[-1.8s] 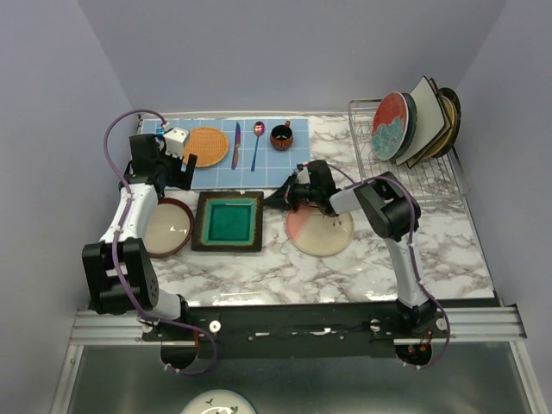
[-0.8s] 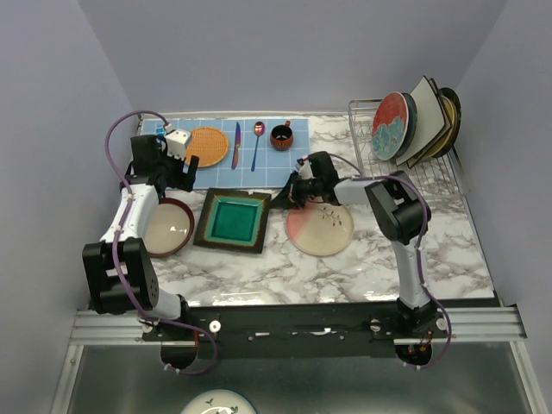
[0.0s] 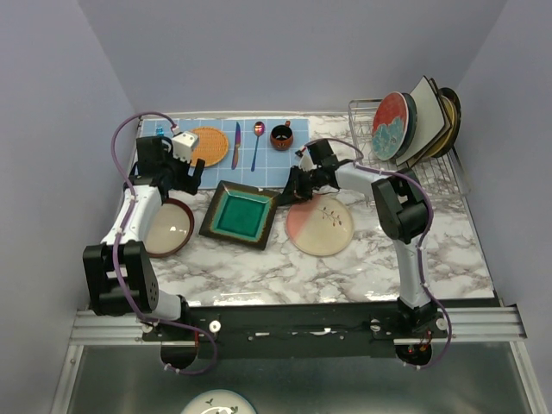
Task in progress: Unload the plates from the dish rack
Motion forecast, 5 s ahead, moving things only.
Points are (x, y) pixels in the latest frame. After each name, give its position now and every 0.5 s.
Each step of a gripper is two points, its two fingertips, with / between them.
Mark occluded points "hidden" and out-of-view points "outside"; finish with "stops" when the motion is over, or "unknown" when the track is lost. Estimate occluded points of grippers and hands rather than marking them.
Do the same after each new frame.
robot's left gripper: (176, 171)/(200, 182) (181, 175)/(205, 186) (206, 186)/(226, 200) (212, 184)/(229, 202) (211, 194)/(226, 215) (212, 205)/(225, 227) (214, 215)/(227, 237) (213, 217)/(226, 240) (215, 218)/(229, 242) (237, 211)/(250, 232) (251, 217)/(263, 237)
robot's right gripper: (280, 203)/(283, 204) (288, 202)/(292, 203) (291, 198)/(295, 198) (298, 183)/(303, 182) (307, 171)/(312, 168) (310, 173)/(314, 170) (313, 171)/(318, 168) (319, 163)/(324, 160) (321, 164)/(326, 161) (345, 151)/(351, 149) (364, 139)/(369, 137)

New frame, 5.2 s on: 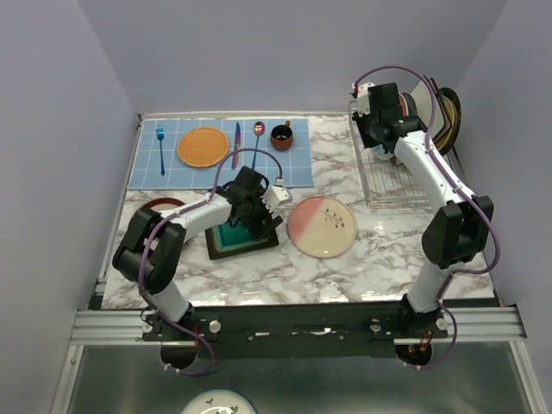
robot's left gripper: (255, 216)/(267, 237) (253, 222)/(264, 245) (251, 223)/(263, 245) (260, 185)/(275, 209) (263, 171)/(280, 193) (262, 167)/(280, 189) (260, 167)/(277, 188) (253, 165)/(271, 186) stops
robot's right gripper: (366, 140)/(372, 138) (365, 140)/(371, 138) (366, 136)/(374, 133) (392, 104)/(415, 98) (398, 113)/(412, 109) (402, 116)/(416, 113) (400, 119)/(411, 116) (404, 118)/(404, 118) (405, 118)/(405, 118) (410, 115)/(410, 115) (418, 107)/(418, 107)

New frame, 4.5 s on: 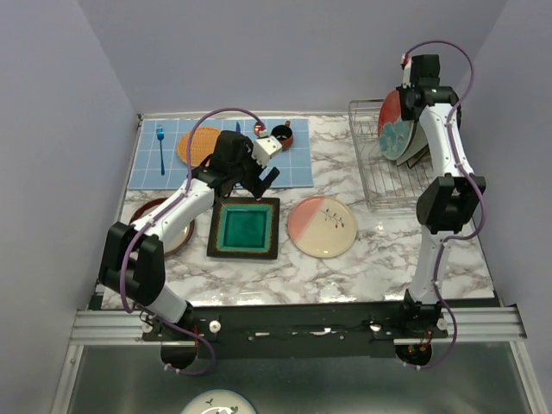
red plate with teal flower: (396, 124) (394, 117) (392, 110) (376, 114) (356, 130) (344, 149) (330, 165) (319, 174) (289, 190) (267, 191) (245, 193)
robot's left gripper: (251, 165)/(270, 185) (251, 165)/(270, 185) (246, 163)/(266, 181) (225, 155)/(247, 169) (206, 151)/(227, 164) (202, 152)/(224, 164) (198, 149)/(220, 161) (193, 145)/(216, 157) (185, 142)/(208, 153) (180, 138)/(205, 149) (178, 136)/(203, 147)
robot's right gripper: (410, 115)/(410, 115) (418, 108)/(418, 108) (413, 102)/(413, 102) (397, 98)/(397, 98) (377, 122)/(377, 122) (359, 138)/(359, 138) (347, 150)/(347, 150) (332, 158)/(333, 158) (304, 171)/(304, 170) (284, 173)/(284, 173) (258, 176)/(258, 176)

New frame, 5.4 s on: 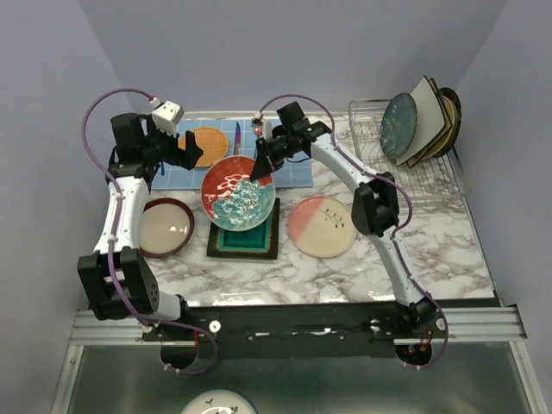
red plate with teal flower: (238, 193) (245, 195) (245, 189) (245, 189) (247, 188) (250, 187) (237, 187) (214, 189) (196, 193) (179, 194) (173, 195)
robot's left gripper: (178, 140)/(202, 151) (183, 161)/(196, 173) (202, 181)/(211, 191) (218, 170)/(227, 179) (225, 172)/(228, 175) (228, 175)/(228, 175) (222, 171)/(222, 171) (192, 170)/(192, 170) (174, 181)/(174, 181) (158, 181)/(158, 181) (152, 182)/(152, 182)
robot's right gripper: (251, 179)/(251, 179) (258, 180)/(258, 180) (257, 173)/(258, 173) (258, 173)/(258, 173) (258, 172)/(259, 172) (261, 171)/(261, 171) (268, 166)/(272, 159) (276, 168)/(281, 160) (278, 180)/(283, 173) (277, 181)/(282, 174) (278, 185)/(282, 179)

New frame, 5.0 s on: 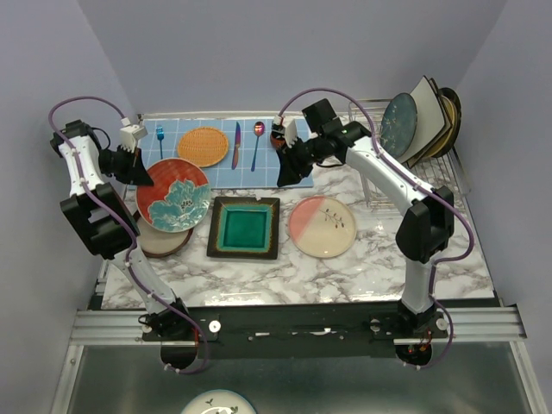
red plate with teal flower: (173, 195) (171, 205) (168, 208) (168, 207) (160, 202) (155, 201) (155, 208) (153, 216) (151, 218) stops
robot's left gripper: (152, 182)/(152, 182) (149, 192)/(149, 192) (145, 194)/(145, 194) (148, 194)/(148, 194) (145, 188)/(145, 188) (135, 186)/(135, 186) (134, 196)/(134, 196) (133, 202)/(133, 202) (128, 207)/(128, 207) (125, 211)/(125, 211) (123, 212)/(123, 212)
robot's right gripper: (278, 185)/(282, 179) (278, 186)/(282, 180) (278, 188)/(282, 181) (278, 189)/(283, 183) (278, 192)/(283, 186) (279, 194)/(283, 188) (279, 194)/(283, 188) (278, 194)/(283, 188) (278, 194)/(282, 188) stops

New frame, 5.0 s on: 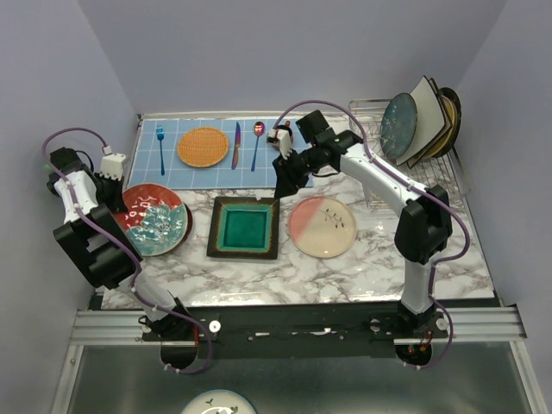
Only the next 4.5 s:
red plate with teal flower: (149, 220) (154, 236) stops
robot's left gripper: (123, 212)/(123, 212) (106, 230)/(106, 230) (104, 226)/(104, 226) (97, 160)/(109, 164) (135, 144)/(164, 148) (170, 184)/(195, 185) (181, 192)/(206, 195) (180, 188)/(207, 191) stops
robot's right gripper: (275, 197)/(279, 191) (275, 197)/(279, 191) (275, 200)/(279, 193) (296, 166)/(310, 154) (347, 142)/(376, 128) (353, 146)/(383, 135) (354, 151)/(384, 141) (376, 159)/(408, 156) (374, 181)/(403, 178) (387, 135)/(419, 133)

